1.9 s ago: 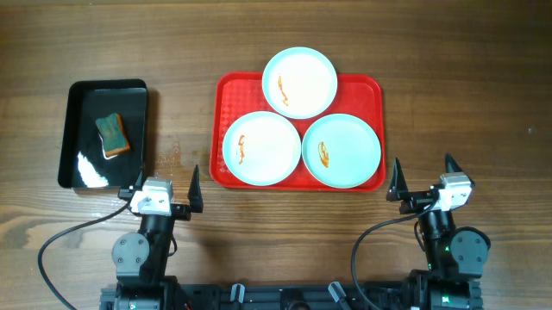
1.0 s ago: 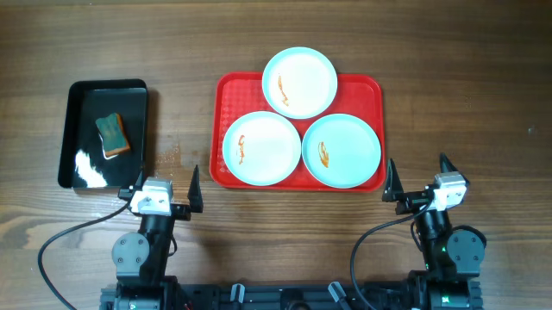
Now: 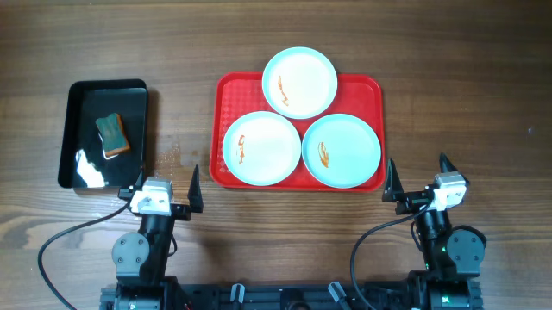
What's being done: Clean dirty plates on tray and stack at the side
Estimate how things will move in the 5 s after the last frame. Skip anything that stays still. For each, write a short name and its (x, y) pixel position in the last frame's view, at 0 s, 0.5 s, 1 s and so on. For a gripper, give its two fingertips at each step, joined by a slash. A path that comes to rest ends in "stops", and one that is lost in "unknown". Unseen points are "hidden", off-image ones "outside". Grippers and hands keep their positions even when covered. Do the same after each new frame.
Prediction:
robot's left gripper: (145, 162)/(193, 167) (145, 162)/(193, 167) (221, 179)/(247, 216) (218, 183)/(241, 233) (142, 128)/(179, 125) (97, 126)/(138, 103) (83, 134)/(122, 110) (79, 151)/(113, 126) (91, 147)/(122, 124) (98, 141)/(120, 128) (104, 142)/(129, 128)

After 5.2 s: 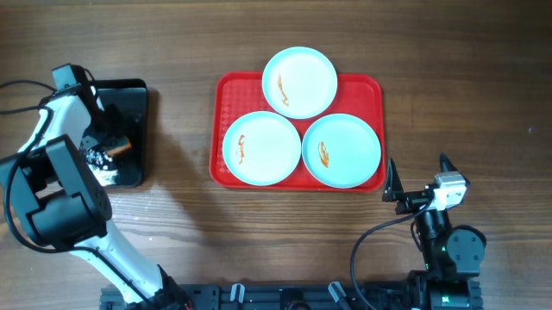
green and orange sponge: (113, 136) (112, 134) (114, 134) (114, 134) (113, 134) (112, 134) (107, 127) (90, 107) (111, 138) (112, 140) (108, 134)
robot's left gripper: (109, 139)/(123, 132) (105, 128)/(111, 125) (101, 131)/(116, 123) (116, 137)/(116, 137) (95, 140)/(126, 123) (110, 140)/(121, 134) (104, 126)/(104, 126) (82, 104)/(82, 104) (106, 137)/(106, 137) (88, 112)/(89, 112) (93, 120)/(93, 120)

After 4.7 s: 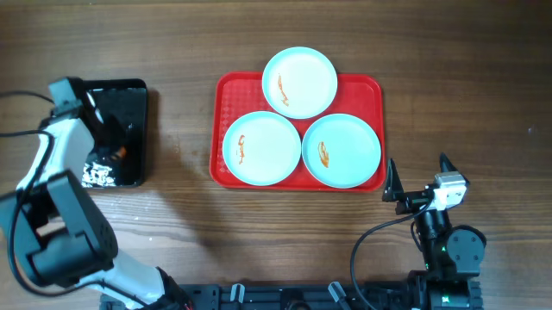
green and orange sponge: (113, 141) (104, 130) (96, 119) (102, 109) (100, 111) (99, 113) (99, 113) (99, 113) (99, 113) (106, 113) (138, 113)
robot's left gripper: (114, 146)/(114, 146) (79, 105)/(79, 105) (99, 134)/(99, 133) (103, 109)/(103, 109) (98, 114)/(98, 114) (97, 115)/(98, 114) (97, 116)/(99, 114) (96, 116)/(99, 114) (96, 116)/(99, 114) (98, 115)/(98, 115) (142, 114)/(142, 114)
robot's right gripper: (392, 161)/(440, 155) (392, 161)/(440, 155) (392, 161)/(440, 155) (380, 164)/(421, 154) (395, 172)/(404, 152) (355, 102)/(390, 95) (295, 92)/(322, 92) (285, 132)/(303, 129) (289, 130)/(298, 129) (292, 138)/(295, 137) (291, 139)/(292, 139)

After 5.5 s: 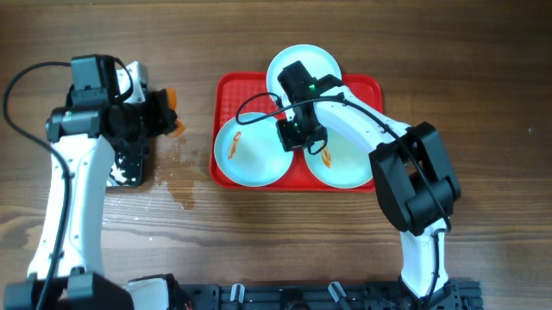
green and orange sponge: (171, 113) (203, 129) (231, 144) (240, 163) (251, 170) (255, 172) (255, 172) (257, 173) (260, 174) (248, 167) (250, 166)
red tray: (298, 131) (297, 141) (296, 146) stops
light blue plate: (254, 149) (255, 165) (254, 169) (258, 164) stops
light blue plate: (304, 80) (296, 88) (292, 92) stops
light blue plate: (342, 151) (345, 154) (346, 156) (346, 156) (346, 156) (352, 156) stops
robot's left gripper: (173, 116)/(173, 116) (219, 133)/(219, 133) (240, 153)/(240, 153) (245, 169)/(246, 169) (248, 171)/(264, 169) (244, 169)/(257, 166) (248, 169)/(255, 168) (249, 171)/(261, 168) (261, 170)/(261, 170) (252, 164)/(252, 164) (225, 155)/(225, 155)
robot's right gripper: (290, 149)/(291, 149) (288, 161)/(289, 160) (286, 157)/(287, 157) (290, 154)/(292, 154) (285, 154)/(294, 153) (273, 159)/(308, 154) (281, 157)/(304, 154) (289, 158)/(297, 157) (293, 158)/(294, 158) stops

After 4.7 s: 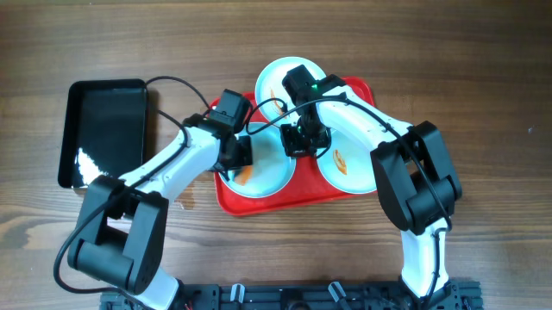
green and orange sponge: (242, 164) (254, 166) (254, 167) (254, 167) (255, 168) (253, 168) (249, 164) (242, 153) (240, 145) (250, 148) (241, 145)
robot's left gripper: (238, 160)/(238, 160) (226, 147)/(231, 146) (233, 163)/(257, 160) (245, 160)/(263, 159) (253, 165)/(264, 165) (256, 167)/(256, 167) (230, 158)/(230, 158) (218, 144)/(219, 144) (239, 143)/(239, 143) (256, 149)/(256, 149) (228, 142)/(228, 142)

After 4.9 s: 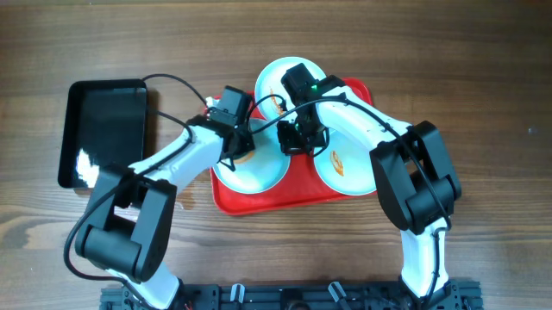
green and orange sponge: (241, 145) (237, 145) (253, 155) (254, 165) (240, 162) (240, 147) (232, 147) (224, 154) (215, 158) (206, 158) (200, 158)
light blue plate: (250, 156) (250, 156) (250, 155) (250, 156) (250, 155) (249, 154) (248, 151) (256, 138) (270, 130) (288, 133) (299, 134)
robot's left gripper: (236, 143)/(236, 143) (225, 146)/(225, 146) (256, 151)/(256, 151) (251, 164)/(251, 164) (221, 163)/(221, 163) (227, 141)/(227, 141) (228, 141)/(228, 141) (213, 148)/(213, 148) (211, 153)/(211, 153) (197, 152)/(197, 152) (197, 152)/(197, 152)
robot's right gripper: (287, 154)/(288, 154) (286, 154)/(286, 154) (287, 153)/(287, 153) (287, 155)/(287, 155) (286, 155)/(287, 155) (286, 154)/(286, 154) (283, 149)/(284, 149) (285, 135)/(285, 135) (319, 123)/(320, 123) (330, 125)/(330, 125) (324, 123)/(324, 123)

